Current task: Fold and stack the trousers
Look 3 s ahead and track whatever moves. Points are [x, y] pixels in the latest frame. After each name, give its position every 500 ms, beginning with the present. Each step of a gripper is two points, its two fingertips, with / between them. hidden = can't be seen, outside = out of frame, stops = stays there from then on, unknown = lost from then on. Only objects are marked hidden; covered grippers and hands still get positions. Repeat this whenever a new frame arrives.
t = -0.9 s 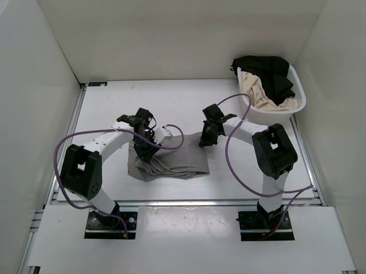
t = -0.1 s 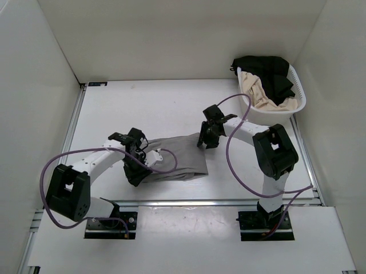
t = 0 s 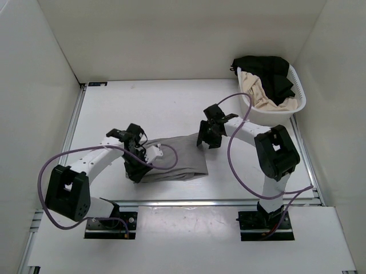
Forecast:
grey trousers: [169, 159] [169, 159] [174, 144] [178, 138] stops
robot's left gripper: [136, 173]/[139, 181] [134, 155]/[139, 159] [143, 138]/[145, 139] [132, 122]/[143, 127] [78, 127]/[96, 127] [66, 141]/[84, 137] [67, 141]/[84, 137]
robot's right gripper: [198, 144]/[209, 147] [195, 146]/[203, 148] [210, 138]/[210, 138] [211, 125]/[227, 131] [267, 105]/[288, 113] [284, 112]/[305, 122] [285, 112]/[306, 122]

